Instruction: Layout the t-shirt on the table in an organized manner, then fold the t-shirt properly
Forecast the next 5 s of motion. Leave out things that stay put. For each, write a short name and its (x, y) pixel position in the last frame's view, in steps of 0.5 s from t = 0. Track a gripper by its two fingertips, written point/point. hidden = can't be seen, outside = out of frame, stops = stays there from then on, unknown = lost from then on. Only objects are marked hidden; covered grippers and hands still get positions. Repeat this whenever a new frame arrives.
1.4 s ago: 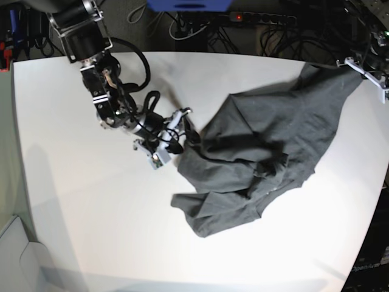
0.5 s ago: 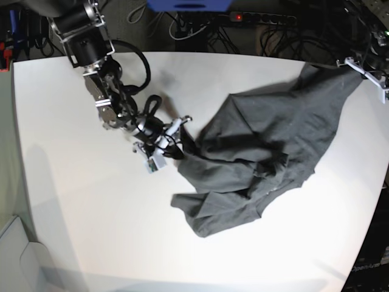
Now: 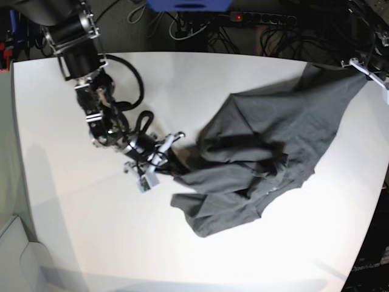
dark grey t-shirt: (267, 148) (259, 146) (251, 143) (247, 142) (258, 142) (267, 142) (265, 143) (263, 145) (263, 145) (263, 145) (249, 140)
robot's left gripper: (368, 76)/(368, 76) (369, 76)/(368, 76) (368, 75)/(367, 75) (380, 69)/(379, 69) outside (384, 84)/(383, 84) outside/(387, 101) (341, 152)/(324, 155) (325, 142)/(309, 145) (315, 145)/(305, 148) (324, 142)/(322, 142)
robot's right gripper: (186, 170)/(185, 170) (111, 263)/(109, 263) outside outside (186, 278)/(185, 279) (160, 243)/(159, 244) (158, 239)/(157, 239) (150, 223)/(149, 223) (146, 221)/(145, 222) (145, 216)/(144, 216) (97, 213)/(96, 214)

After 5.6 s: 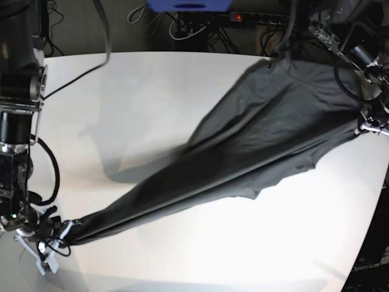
dark grey t-shirt: (250, 144) (255, 140) (254, 140) (253, 140) (252, 141) (262, 138) (268, 136) (271, 135) stops
robot's left gripper: (362, 130)/(361, 131) (363, 133)/(362, 134) (376, 148)/(367, 155) (323, 190)/(311, 196) (308, 170)/(296, 177) (334, 164)/(323, 173) (359, 148)/(351, 160) (367, 158)/(358, 170) (336, 183)/(327, 194) (328, 173)/(318, 183) (332, 173)/(322, 183)
robot's right gripper: (68, 244)/(67, 244) (78, 212)/(77, 212) (81, 174)/(73, 177) (86, 164)/(78, 169) (70, 164)/(62, 168) (69, 161)/(60, 164) (66, 154)/(58, 158) (81, 176)/(73, 181) (133, 154)/(120, 164) (206, 113)/(189, 127) (220, 93)/(205, 102)

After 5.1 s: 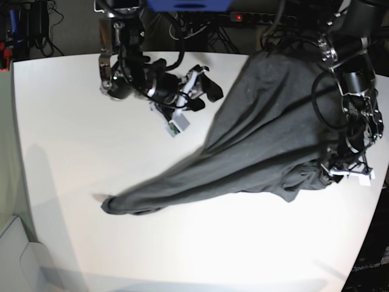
dark grey t-shirt: (271, 134) (272, 134) (272, 134) (253, 133) (235, 130) stops
robot's left gripper: (332, 175)/(322, 185) (329, 171)/(319, 181) (328, 170)/(319, 180) (330, 174)/(321, 184) (326, 174)/(318, 185) (323, 175)/(314, 186) (327, 174)/(318, 185) (330, 188)/(319, 197) (287, 162)/(273, 168) (303, 166)/(289, 172) (303, 169)/(289, 175)
robot's right gripper: (220, 95)/(205, 105) (226, 110)/(212, 117) (232, 127)/(225, 129) (203, 143)/(202, 143) (154, 174)/(154, 174) (194, 140)/(194, 141) (200, 137)/(200, 138) (214, 127)/(209, 141) (162, 149)/(151, 163) (143, 113)/(127, 128) (171, 93)/(158, 110)

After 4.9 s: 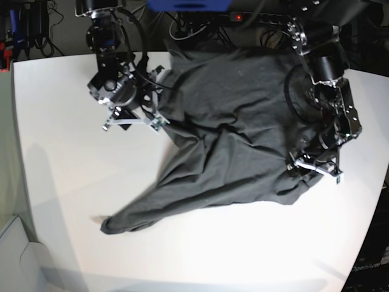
dark grey t-shirt: (233, 130) (229, 130) (225, 130) (219, 130) (208, 131) (206, 131) (205, 130) (204, 128) stops
robot's left gripper: (304, 169)/(290, 175) (302, 167)/(288, 174) (303, 165)/(289, 172) (310, 164)/(296, 170) (311, 166)/(297, 172) (322, 189)/(310, 196) (261, 203)/(248, 207) (249, 176)/(233, 178) (255, 170)/(240, 173) (257, 170)/(242, 173) (259, 170)/(244, 173)
robot's right gripper: (159, 98)/(145, 114) (201, 108)/(187, 125) (206, 113)/(202, 117) (122, 145)/(119, 147) (197, 91)/(195, 94) (191, 95)/(188, 109) (175, 112)/(169, 130) (150, 105)/(141, 121) (150, 93)/(141, 108) (156, 99)/(147, 113) (158, 103)/(151, 115)

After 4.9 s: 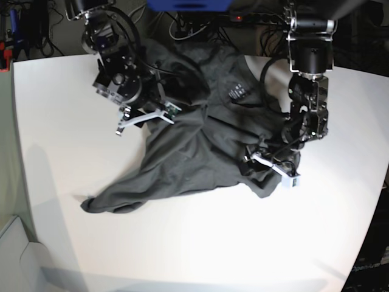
dark grey t-shirt: (202, 126) (200, 129) (192, 131) (194, 131) (196, 131) (191, 130) (186, 129) (186, 129) (211, 139) (234, 153) (239, 156)
robot's left gripper: (257, 170)/(242, 173) (266, 167)/(252, 171) (270, 169)/(256, 173) (275, 169)/(261, 173) (289, 173)/(275, 176) (325, 196)/(312, 203) (265, 178)/(251, 181) (209, 133)/(194, 133) (280, 145)/(264, 142) (302, 174)/(288, 165) (327, 175)/(312, 165)
robot's right gripper: (159, 101)/(151, 115) (137, 119)/(136, 120) (77, 172)/(76, 173) (36, 181)/(35, 181) (64, 144)/(63, 145) (56, 151)/(55, 151) (54, 158)/(53, 159) (68, 146)/(65, 148) (61, 166)/(54, 170) (65, 134)/(55, 141) (84, 129)/(74, 136)

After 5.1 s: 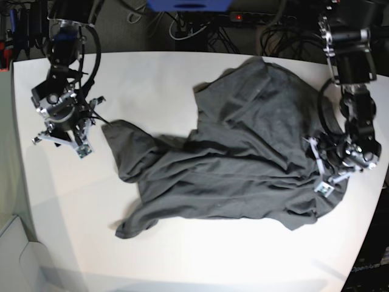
dark grey t-shirt: (239, 156) (239, 157) (256, 155) (268, 154) (271, 154) (274, 155) (276, 154) (275, 149) stops
robot's left gripper: (320, 158)/(304, 148) (286, 122)/(271, 112) (369, 149)/(354, 138) (360, 163)/(343, 153) (313, 136)/(297, 127) (333, 135)/(317, 127) (336, 137)/(320, 129) (356, 140)/(340, 131) stops
robot's right gripper: (86, 134)/(75, 140) (92, 133)/(81, 140) (102, 132)/(92, 139) (120, 116)/(111, 124) (118, 136)/(103, 147) (149, 130)/(136, 142) (182, 92)/(172, 108) (131, 119)/(120, 133) (123, 166)/(111, 177) (130, 185)/(118, 196) (144, 177)/(132, 187)

